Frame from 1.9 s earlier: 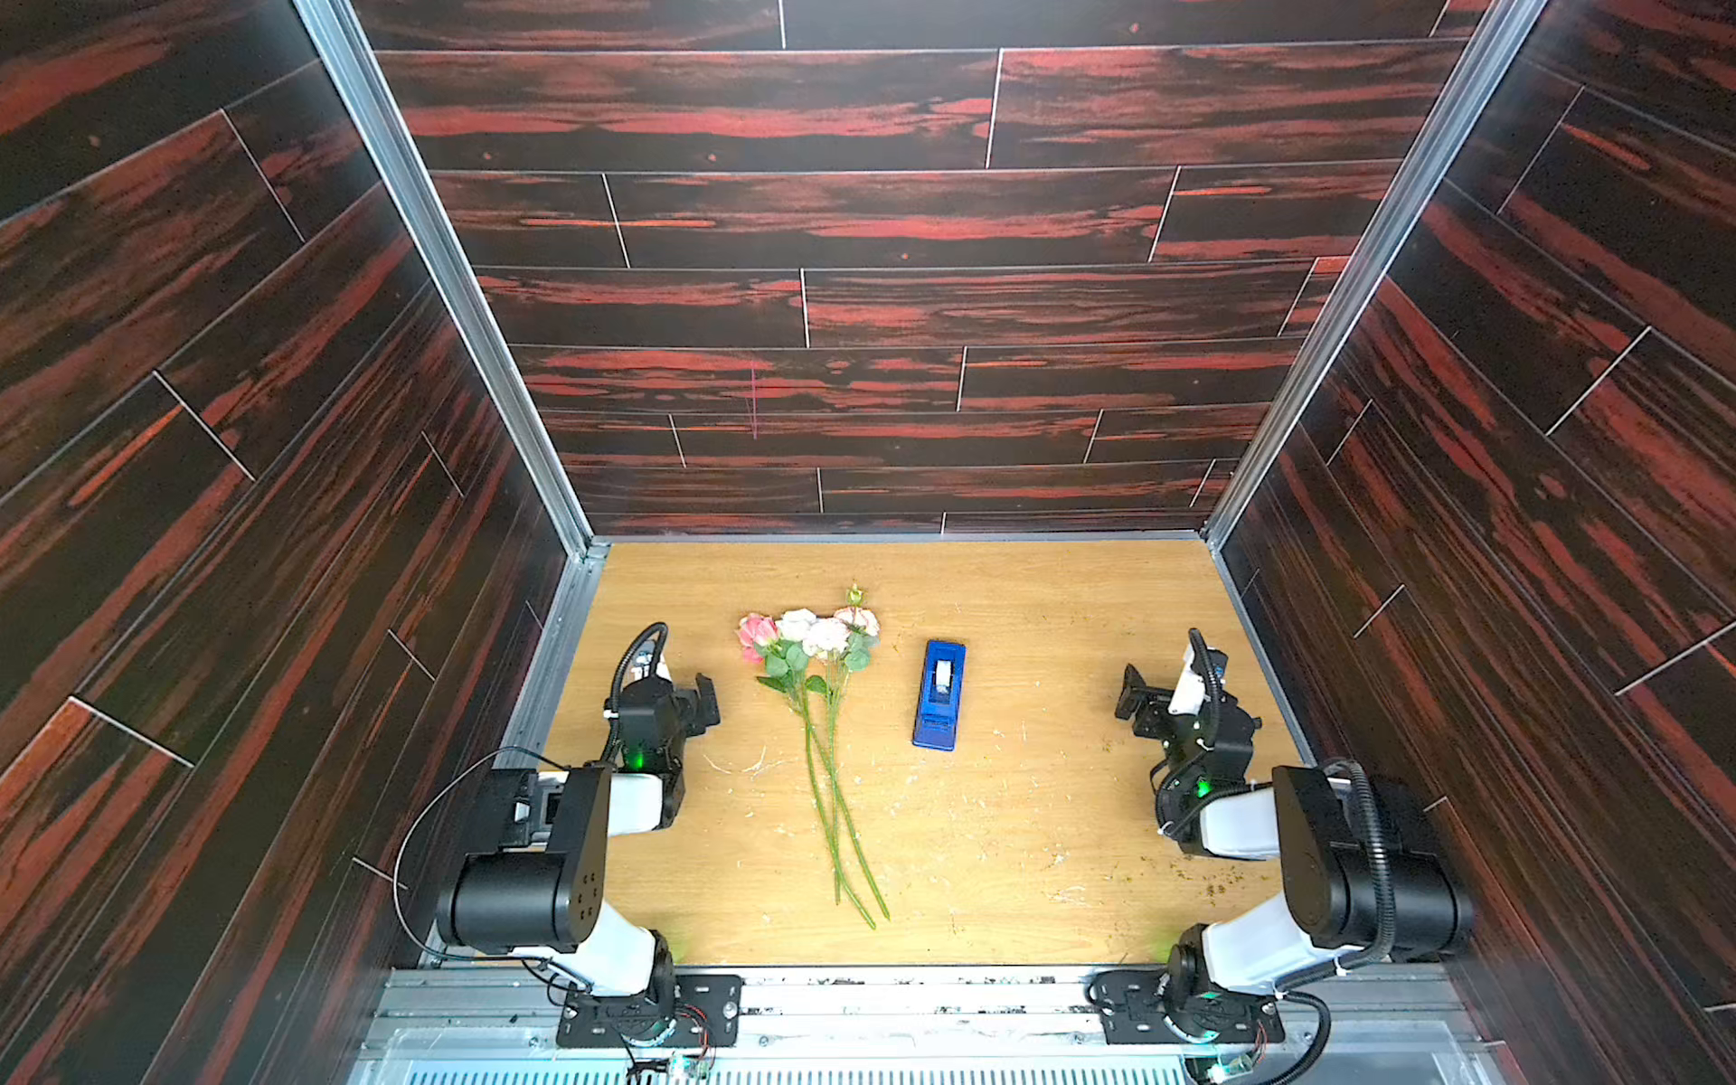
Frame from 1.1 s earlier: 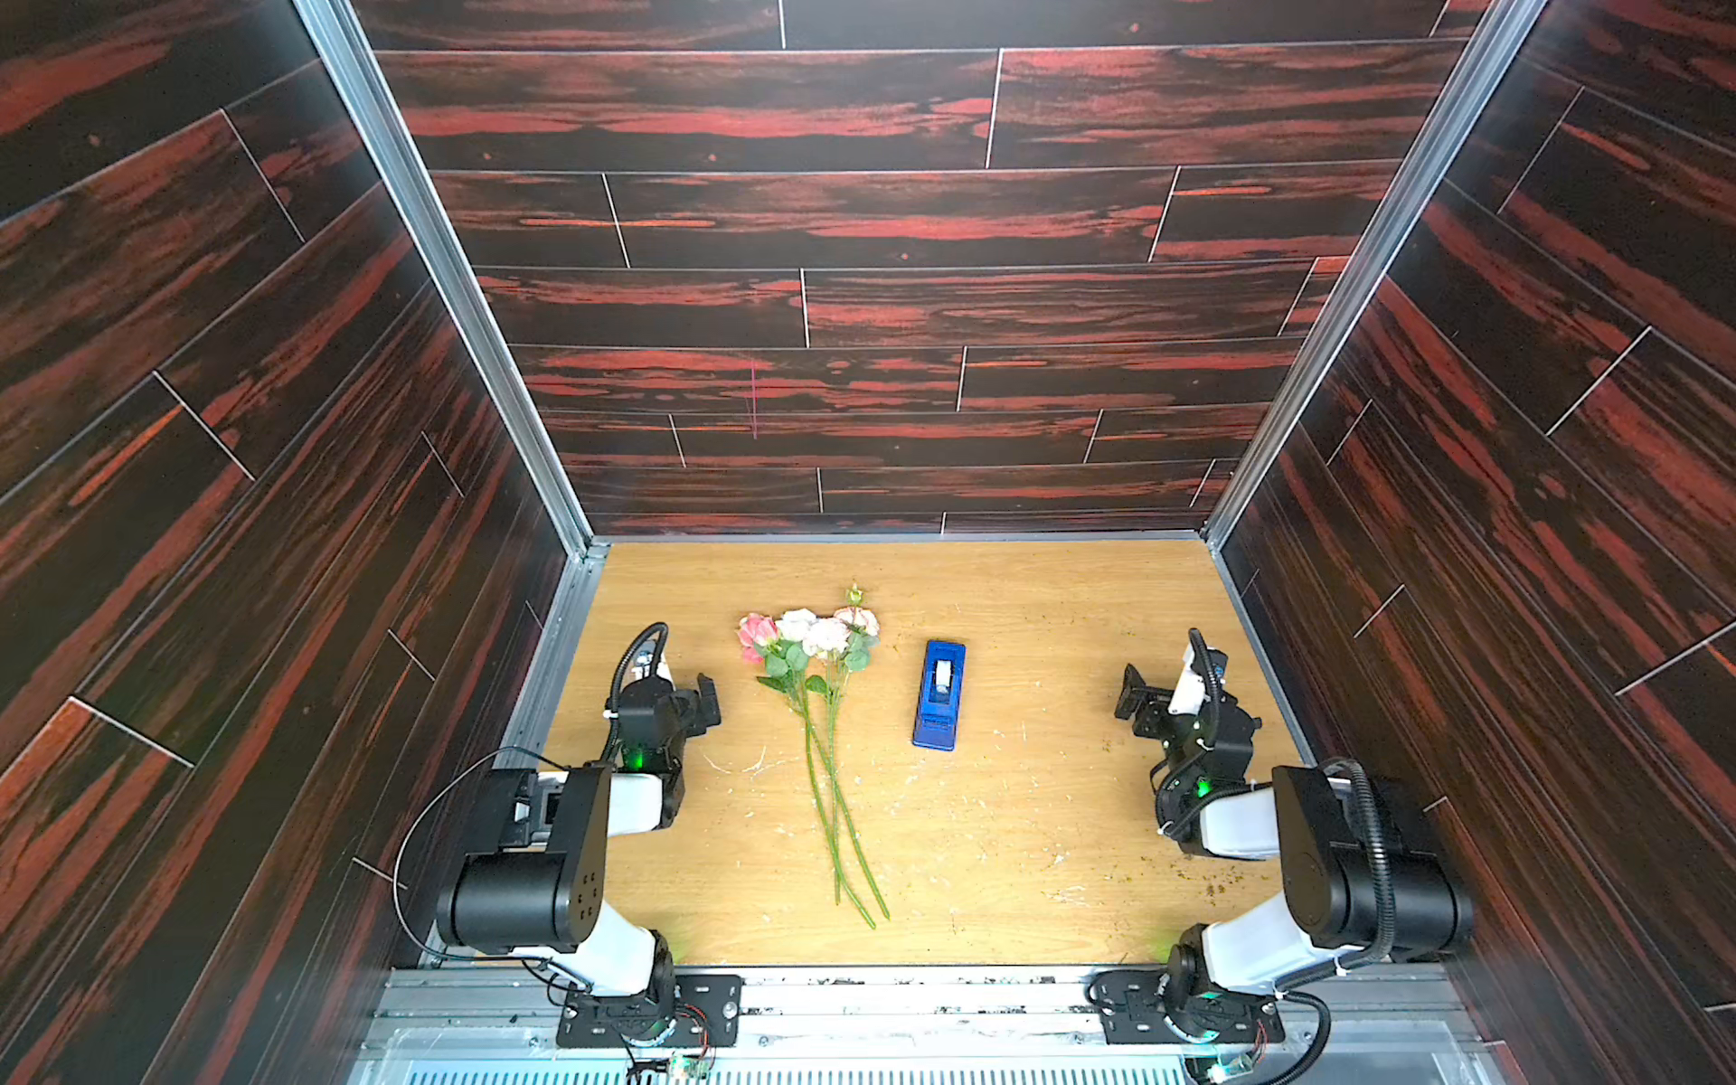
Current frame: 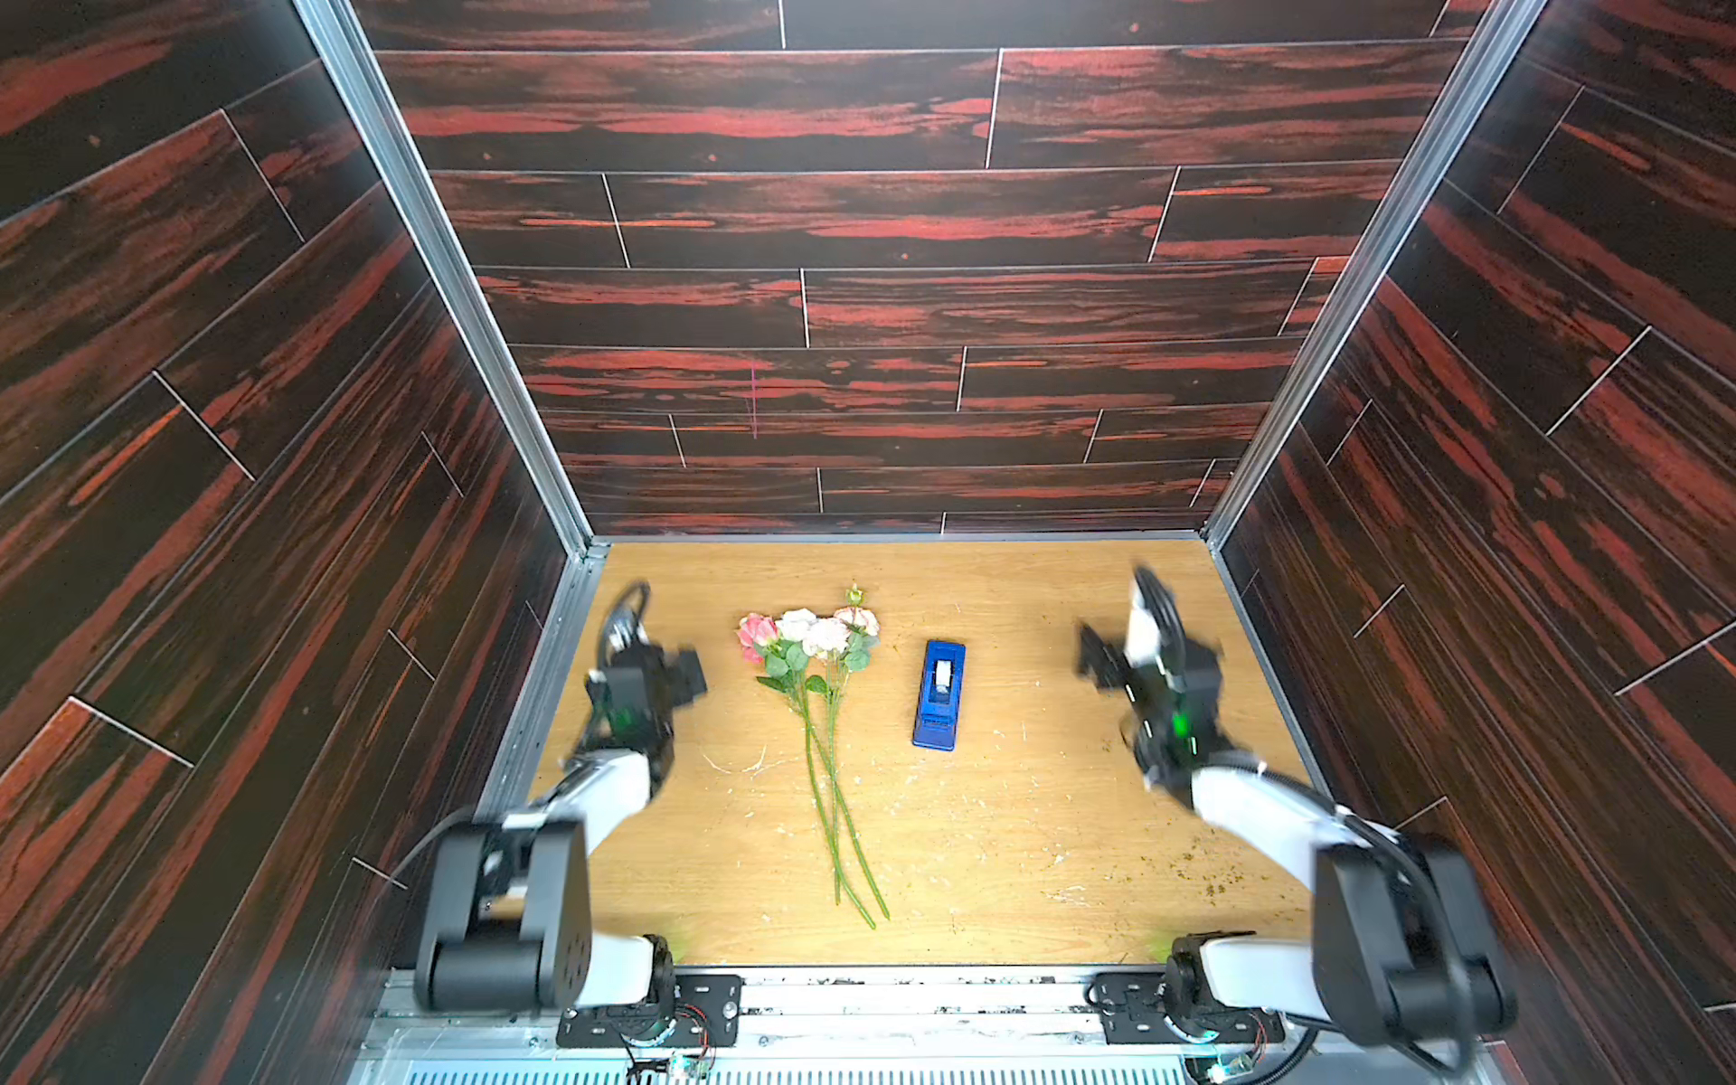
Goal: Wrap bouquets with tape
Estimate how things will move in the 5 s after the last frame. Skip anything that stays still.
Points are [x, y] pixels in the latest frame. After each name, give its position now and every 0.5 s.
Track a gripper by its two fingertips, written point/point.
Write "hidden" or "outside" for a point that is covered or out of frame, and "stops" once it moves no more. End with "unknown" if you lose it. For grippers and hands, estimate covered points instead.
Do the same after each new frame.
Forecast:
pink and white flower bouquet: [816, 700] [816, 700] [816, 700] [816, 700] [796, 708] [820, 739] [847, 750] [865, 778] stops
robot's left gripper: [615, 670]/[682, 651] [618, 694]/[683, 665] [622, 715]/[684, 681] [626, 721]/[687, 687] [627, 723]/[687, 688] [636, 727]/[695, 692] [648, 723]/[705, 689] [664, 722]/[720, 691] [677, 717]/[733, 690] [717, 702]/[776, 689] [775, 685]/[837, 703]
robot's right gripper: [1081, 623]/[1148, 622] [855, 711]/[908, 683] [811, 788]/[858, 754] [816, 807]/[851, 777] [843, 801]/[853, 789] [932, 787]/[936, 774] [969, 796]/[970, 782] [1004, 829]/[1003, 805] [981, 774]/[988, 737] [966, 688]/[992, 677] [954, 692]/[968, 697]

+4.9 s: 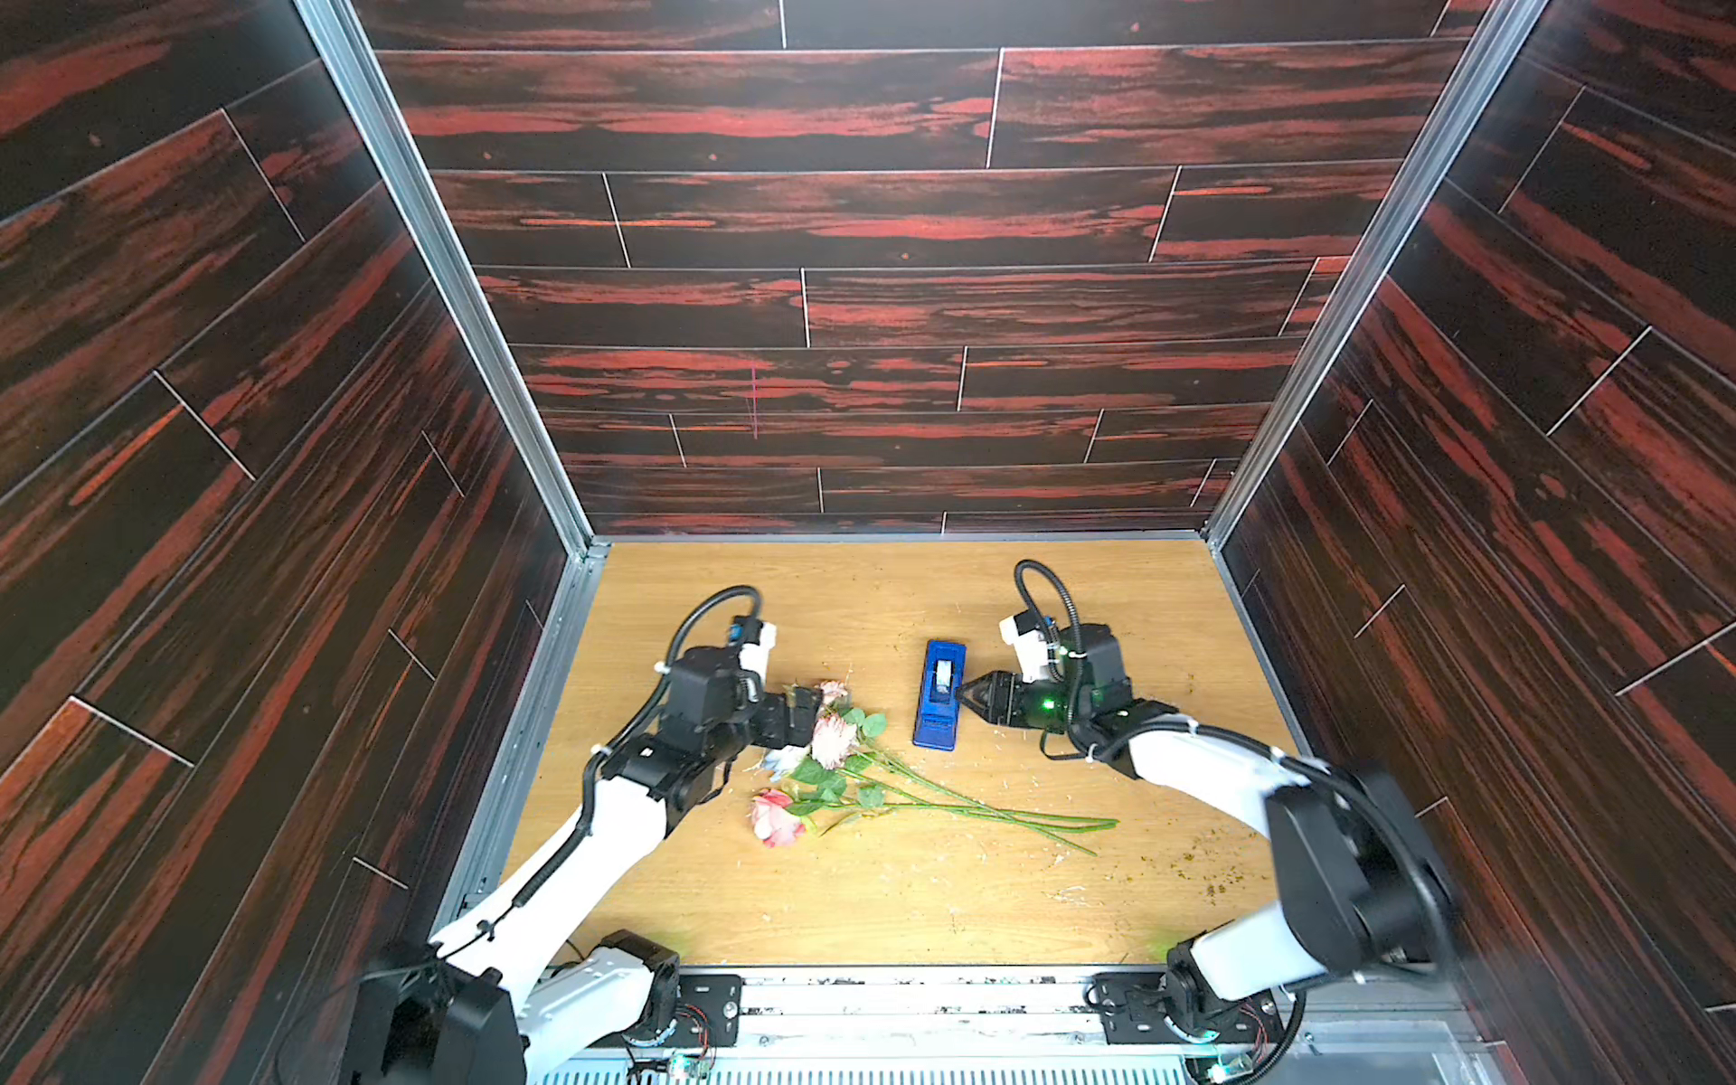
robot's left gripper: [760, 686]/[822, 696] [795, 700]/[854, 726] [818, 711]/[874, 740] [825, 711]/[882, 741] [832, 711]/[889, 741] [840, 717]/[896, 745] [861, 704]/[914, 727] [866, 693]/[919, 717] [872, 672]/[925, 696] [866, 687]/[918, 710] [863, 684]/[916, 704]
robot's right gripper: [957, 691]/[974, 694] [949, 692]/[957, 697] [944, 700]/[951, 706] [938, 700]/[941, 703] [937, 698]/[938, 698] [937, 696]/[938, 696] [939, 688]/[939, 688] [940, 686]/[940, 686] [937, 688]/[937, 688] [930, 692]/[930, 692] [922, 713]/[923, 713]

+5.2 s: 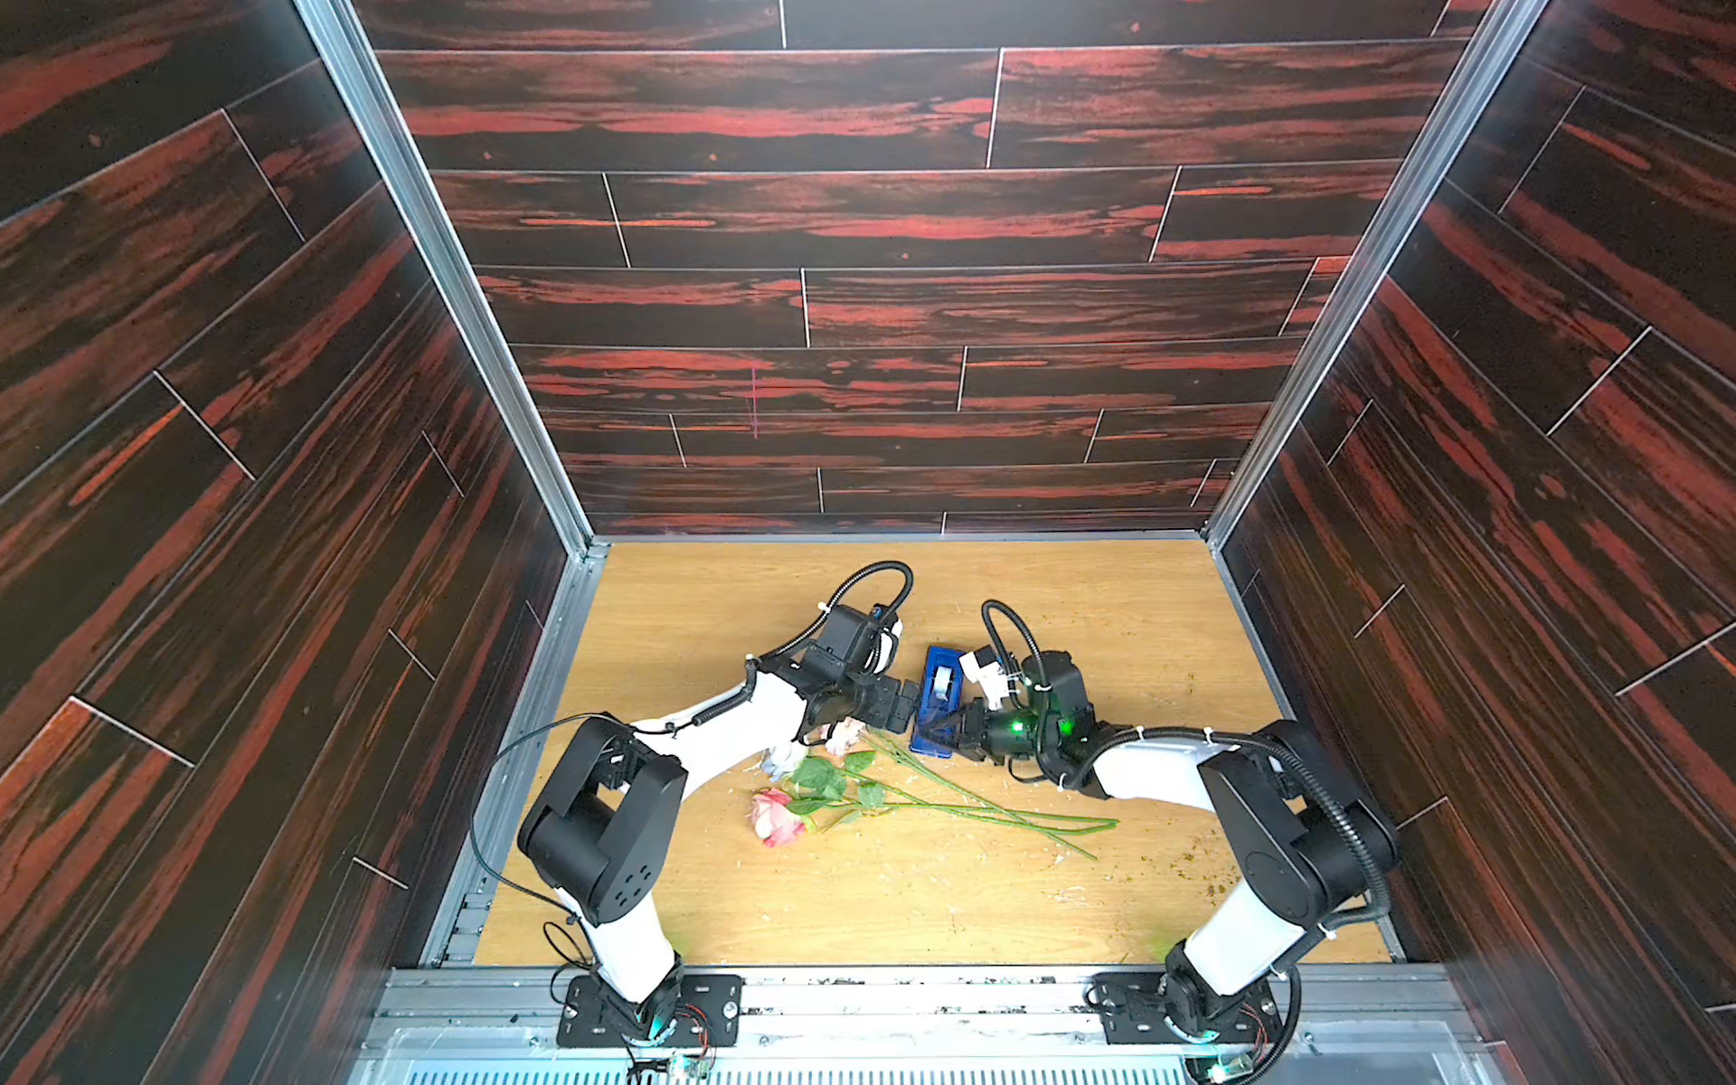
robot's right gripper: [922, 731]/[922, 731] [923, 736]/[923, 736] [924, 744]/[924, 744] [927, 754]/[927, 754] [920, 758]/[921, 759] [921, 768]/[921, 768] [917, 784]/[917, 784] [917, 786]/[917, 786] [917, 787]/[917, 787] [917, 799]/[917, 799] [927, 819]/[927, 820]

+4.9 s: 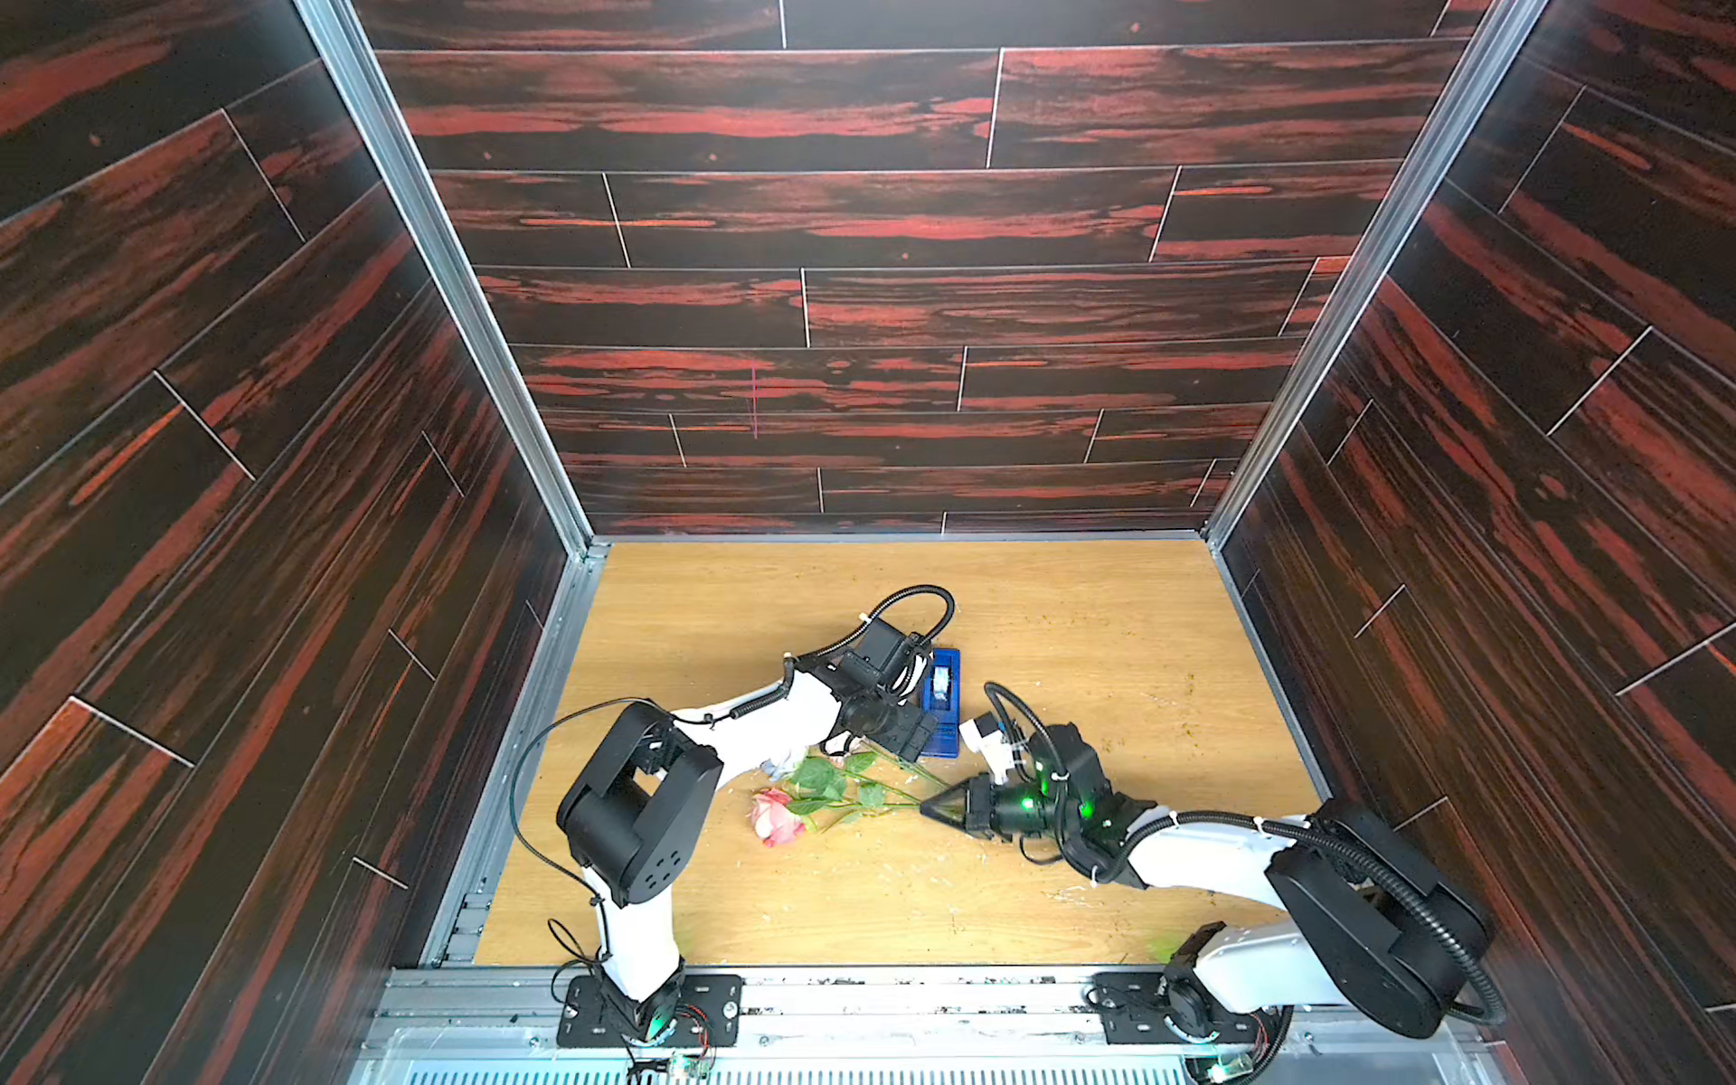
robot's left gripper: [878, 707]/[927, 736] [877, 708]/[926, 737] [866, 693]/[919, 721] [901, 747]/[952, 780] [900, 740]/[953, 770] [875, 748]/[931, 773] [841, 769]/[899, 789] stops
robot's right gripper: [922, 810]/[922, 810] [927, 827]/[928, 827] [926, 830]/[928, 832] [922, 838]/[934, 848] [936, 841]/[956, 850] [967, 785]/[992, 781] [986, 815]/[1004, 792] [992, 829]/[1002, 805] [990, 798]/[992, 790] [1012, 795]/[1018, 772] [995, 799]/[999, 774]

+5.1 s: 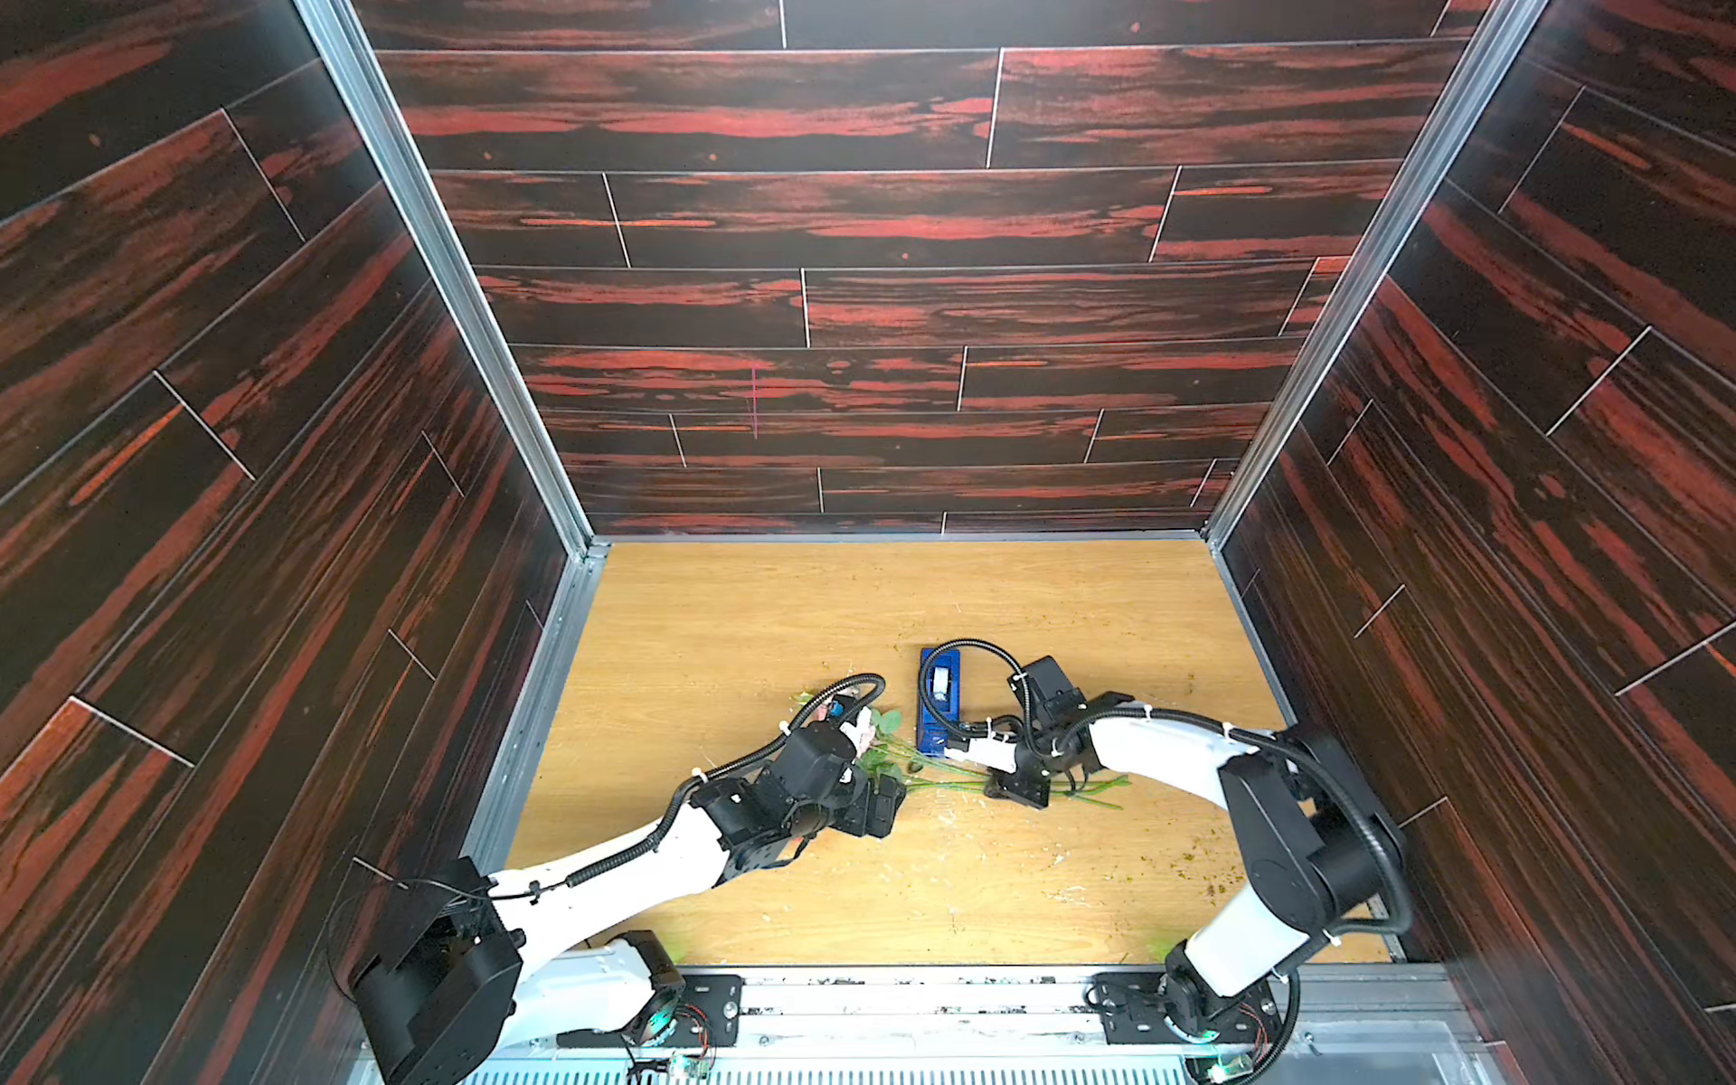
pink and white flower bouquet: [873, 768] [873, 756] [889, 776] [892, 788] stops
robot's left gripper: [846, 777]/[904, 793] [845, 780]/[902, 795] [849, 755]/[906, 783] [868, 693]/[913, 735] [844, 702]/[893, 743] [836, 697]/[888, 737] [834, 696]/[887, 736] [849, 700]/[898, 742] [889, 701]/[926, 746] [892, 724]/[922, 771] [912, 733]/[934, 784]
robot's right gripper: [990, 794]/[993, 774] [983, 783]/[983, 780] [1000, 801]/[1000, 798] [1003, 801]/[1003, 798] [1005, 822]/[1007, 788] [1005, 831]/[1007, 795] [997, 811]/[998, 809] stops

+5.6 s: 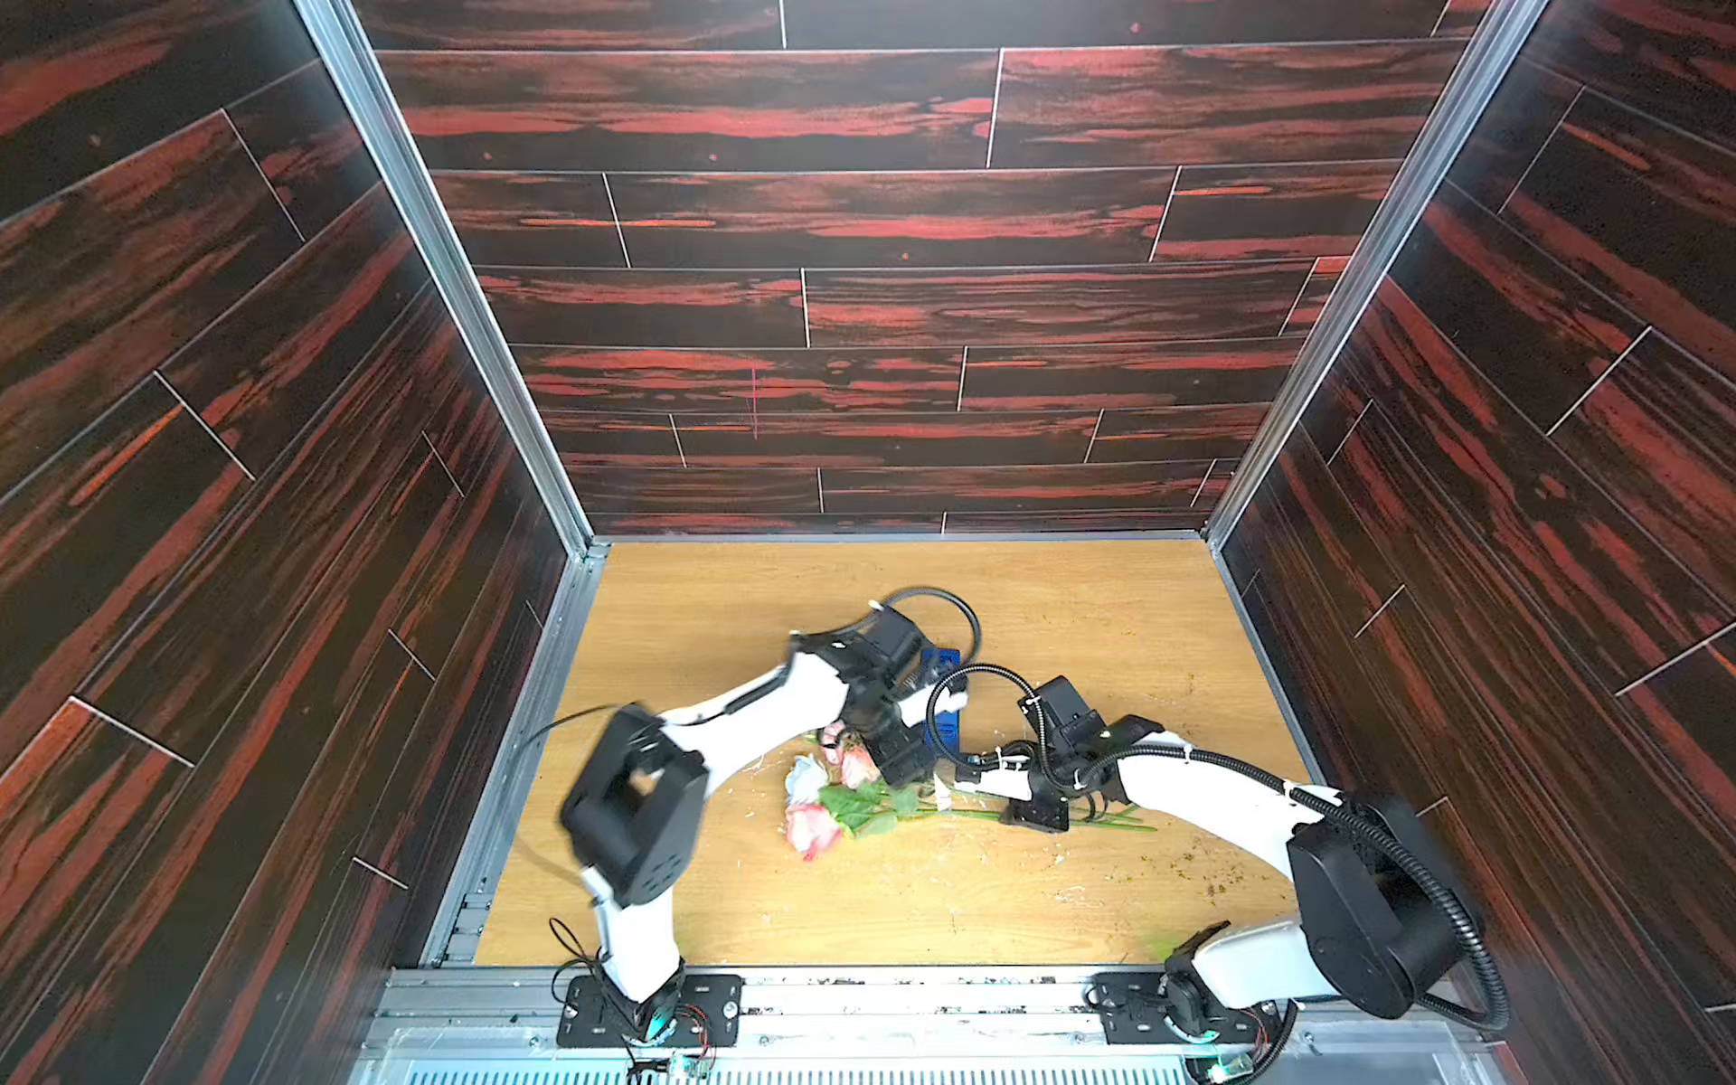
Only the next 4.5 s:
pink and white flower bouquet: [892, 800] [892, 800] [892, 800] [890, 787] [890, 791] [884, 784] [878, 771] [876, 764] stops
robot's left gripper: [898, 727]/[926, 777] [863, 689]/[909, 733] [858, 702]/[907, 740] [853, 707]/[903, 745] [852, 721]/[902, 757] [861, 746]/[912, 783] [876, 806]/[930, 841] [904, 829]/[960, 839] [940, 828]/[984, 808] [910, 812]/[931, 776]
robot's right gripper: [1004, 821]/[1005, 785] [1011, 829]/[1014, 785] [1009, 822]/[1011, 796] [999, 801]/[999, 799] [999, 811]/[999, 808] [992, 809]/[992, 806] [989, 803]/[990, 800] [985, 794]/[986, 792] stops

